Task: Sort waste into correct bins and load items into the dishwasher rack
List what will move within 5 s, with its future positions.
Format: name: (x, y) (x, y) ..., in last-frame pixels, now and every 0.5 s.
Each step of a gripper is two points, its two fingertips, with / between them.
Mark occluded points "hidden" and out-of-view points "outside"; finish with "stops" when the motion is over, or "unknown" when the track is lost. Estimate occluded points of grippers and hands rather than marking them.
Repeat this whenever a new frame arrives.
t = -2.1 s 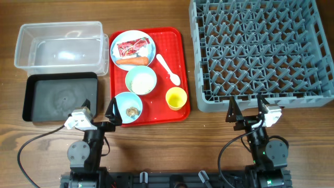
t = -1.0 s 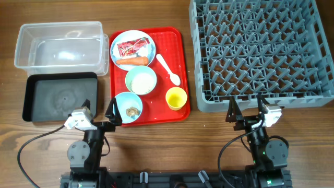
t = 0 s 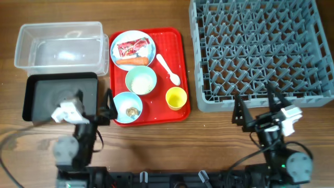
red snack wrapper: (133, 47) (133, 47) (133, 47) (133, 47) (133, 48) (133, 48) hidden (53, 54) stops
crumpled white napkin: (133, 51) (133, 51) (133, 51) (133, 51) (133, 51) (134, 50) hidden (79, 48) stops
robot's left gripper: (81, 91)/(108, 88) (87, 40)/(117, 36) (124, 35)/(149, 34) (130, 44)/(153, 45) (140, 50)/(145, 51) (140, 33)/(141, 33) (62, 18)/(63, 18) (56, 43)/(81, 36) (96, 28)/(121, 29) (124, 52)/(143, 41) (127, 58)/(140, 46)
robot's right gripper: (237, 95)/(267, 86) (227, 63)/(257, 53) (214, 62)/(240, 61) (213, 65)/(238, 64) (213, 66)/(238, 66) (214, 68)/(238, 68) stops

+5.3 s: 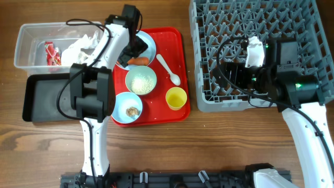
orange carrot: (133, 61) (135, 59) (127, 46) (53, 61) (59, 98) (68, 106) stops
brown food scrap: (133, 111) (133, 111) (133, 111) (133, 111) (133, 111) (133, 111) (133, 111) (133, 111) (133, 111) (130, 110) (125, 111)
robot's left gripper: (128, 64)/(141, 52) (137, 59)/(141, 56) (128, 44)/(130, 42) (34, 65)/(37, 60) (62, 105)/(64, 99) (68, 111)/(70, 98) (51, 77)/(63, 58) (131, 91)/(150, 90) (140, 105)/(145, 105) (139, 106)/(142, 106) (137, 108)/(137, 108)

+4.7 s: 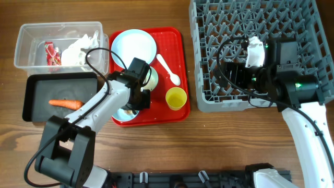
light blue bowl: (124, 106) (117, 104) (89, 92) (69, 77) (68, 75) (66, 70) (112, 98) (124, 107) (126, 109) stops
brown food scrap: (129, 110) (124, 112) hidden hidden hidden (75, 93) hidden (75, 93) stops
pale green bowl: (142, 79) (142, 80) (142, 80) (142, 80) (142, 80) (142, 80) (142, 80) (142, 80) (142, 80) (131, 81) (104, 83)
robot's left gripper: (140, 106)/(141, 106) (137, 100)/(137, 100) (93, 83)/(93, 83) (60, 72)/(60, 71) (58, 70)/(58, 70) (56, 67)/(56, 67) (122, 92)/(122, 92) (137, 109)/(142, 109) (142, 77)/(157, 81) (153, 86)/(153, 86) (140, 71)/(140, 71)

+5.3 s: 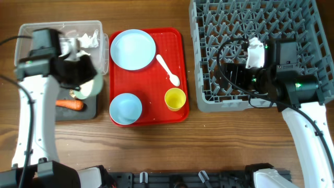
pale green bowl: (87, 85) (71, 80) (57, 78) (47, 82) (44, 84) (104, 68) (134, 78) (136, 81) stops
white rice: (85, 87) (70, 90) (62, 92) stops
robot's left gripper: (98, 72)/(98, 72) (65, 72)/(65, 72) (44, 69)/(44, 69) (31, 76)/(31, 76) (26, 78)/(26, 78) (83, 58)/(83, 58) (158, 80)/(158, 80) (146, 79)/(154, 80) (169, 94)/(178, 96) (164, 97)/(168, 97) (168, 94)/(169, 94)

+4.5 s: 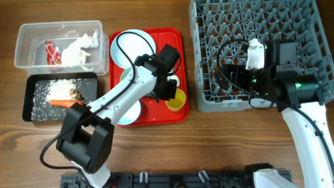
yellow cup: (175, 99) (177, 96) (178, 74) (178, 53) (197, 53) (216, 53) (239, 58) (237, 82) (233, 91) stops
robot's left gripper: (164, 97)/(168, 97) (168, 94)/(169, 94) (167, 73)/(167, 73) (168, 55)/(168, 55) (170, 57)/(170, 57) (170, 57)/(170, 55) (157, 60)/(164, 55) (131, 70)/(145, 66) (130, 71)/(145, 65) (92, 65)/(107, 53) (71, 72)/(90, 53)
robot's right gripper: (215, 73)/(241, 74) (215, 72)/(241, 73) (212, 69)/(236, 69) (194, 63)/(204, 45) (180, 65)/(184, 50) (195, 53)/(200, 43) (244, 56)/(258, 62) (231, 79)/(247, 82) (222, 56)/(244, 60) (162, 56)/(176, 56) (150, 76)/(160, 75)

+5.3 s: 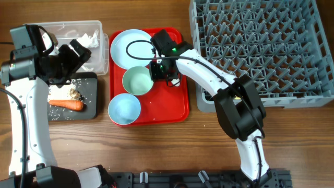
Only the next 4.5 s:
light blue bowl: (125, 109) (125, 109) (125, 109) (125, 109) (125, 109) (125, 109) (125, 109) (125, 109) (128, 107) (177, 64)
pale green bowl: (138, 80) (154, 72) (178, 51) (205, 27) (217, 19) (208, 31) stops
robot's right gripper: (153, 75)/(159, 75) (165, 76)/(165, 76) outside outside (224, 9)/(224, 9) (197, 15)/(210, 4) (164, 39)/(183, 23) (139, 89)/(151, 88) (144, 101)/(145, 101) (177, 60)/(177, 60)

